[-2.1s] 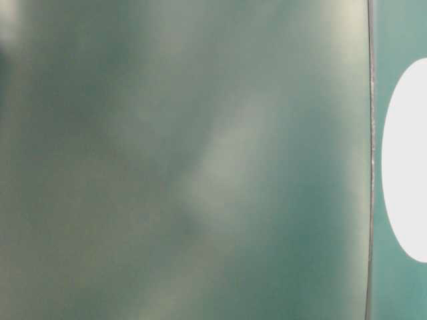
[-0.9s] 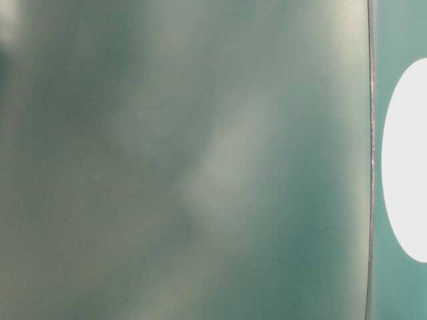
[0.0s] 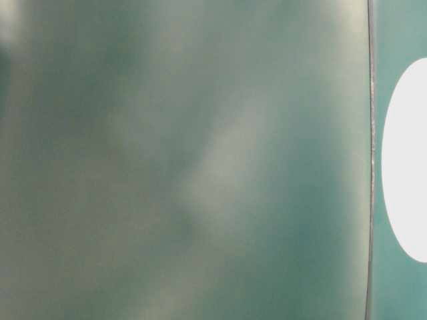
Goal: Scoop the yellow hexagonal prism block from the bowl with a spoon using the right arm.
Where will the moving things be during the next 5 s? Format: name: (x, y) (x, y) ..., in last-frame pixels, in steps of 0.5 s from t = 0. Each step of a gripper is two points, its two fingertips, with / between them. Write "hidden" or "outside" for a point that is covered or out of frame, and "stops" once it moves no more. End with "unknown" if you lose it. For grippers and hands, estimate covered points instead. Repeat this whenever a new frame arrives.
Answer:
red plastic spoon: hidden hidden hidden hidden hidden hidden hidden (401, 32) (387, 40) (361, 53) (347, 67)
robot's right gripper: outside outside outside outside outside outside outside outside outside (301, 7)/(307, 19) (308, 50)/(314, 53)

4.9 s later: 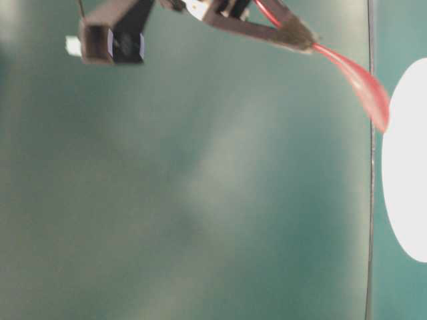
red plastic spoon: (340, 64) (376, 80) (387, 87) (397, 94) (405, 107) (406, 131) (407, 148) (393, 165) (364, 128) (387, 68) (410, 9)
white bowl: (408, 160) (408, 160) (408, 160) (408, 160) (408, 160) (408, 164) (406, 170) (408, 161) stops
robot's right gripper: (294, 43)/(302, 47) (343, 73)/(343, 75) (363, 70)/(361, 69) (390, 75)/(385, 74) (397, 110)/(391, 105) (389, 147)/(384, 138) (397, 154)/(390, 144) (378, 155)/(374, 147) (328, 100)/(329, 99) outside outside

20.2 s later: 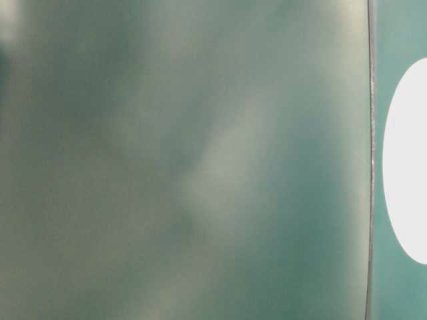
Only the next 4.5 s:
red plastic spoon: hidden hidden (408, 39) (355, 49) (358, 56) (362, 75) (378, 80) (398, 78) (409, 87) (413, 105)
robot's right gripper: outside outside outside (317, 6)/(324, 12) (323, 18)/(328, 20) (335, 57)/(338, 55) (352, 63)/(351, 59) (388, 73)/(383, 68) (408, 82)/(401, 76) (415, 108)/(407, 99)

